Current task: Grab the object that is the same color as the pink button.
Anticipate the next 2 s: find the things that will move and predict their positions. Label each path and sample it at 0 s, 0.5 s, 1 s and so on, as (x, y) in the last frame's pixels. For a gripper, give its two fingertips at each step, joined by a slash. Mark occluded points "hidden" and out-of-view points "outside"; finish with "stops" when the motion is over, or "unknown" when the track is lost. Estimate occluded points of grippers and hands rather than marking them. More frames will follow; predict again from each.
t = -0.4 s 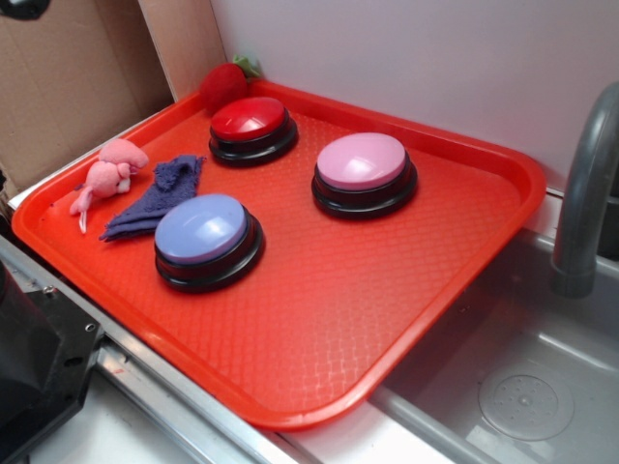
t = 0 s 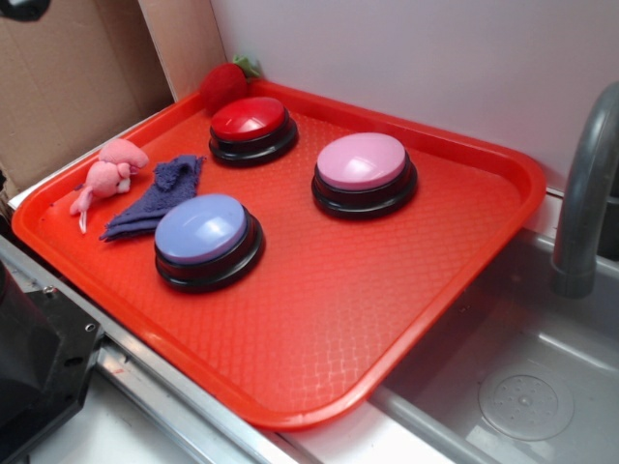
robot's right gripper: outside/(30, 20) (8, 65)/(79, 70) (44, 134)/(107, 135) (78, 180)/(135, 179) (93, 193)/(133, 192)

